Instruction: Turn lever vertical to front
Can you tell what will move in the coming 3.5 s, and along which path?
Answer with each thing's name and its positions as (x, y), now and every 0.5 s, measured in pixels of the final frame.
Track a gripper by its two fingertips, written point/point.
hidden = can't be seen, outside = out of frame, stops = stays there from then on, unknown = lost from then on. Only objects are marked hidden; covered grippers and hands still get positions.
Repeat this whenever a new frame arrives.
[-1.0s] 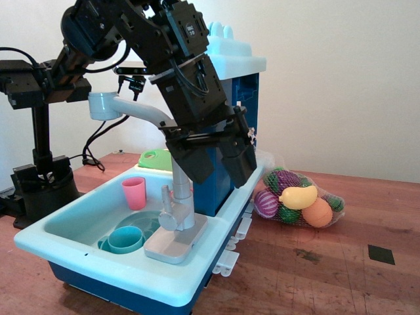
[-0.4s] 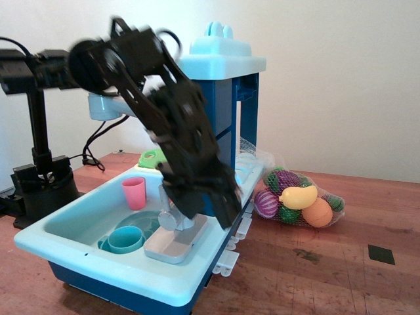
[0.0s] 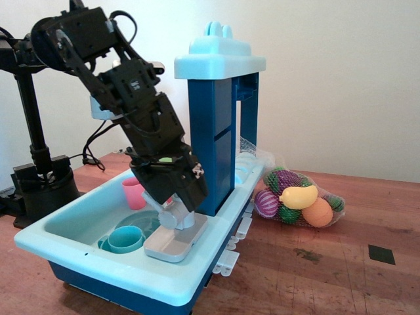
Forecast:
black robot gripper: (161, 203)/(192, 211) (155, 203)/(184, 210) (126, 194)/(150, 201) (91, 179)/(114, 189) (39, 144)/(66, 148) (30, 129)/(54, 129) stops

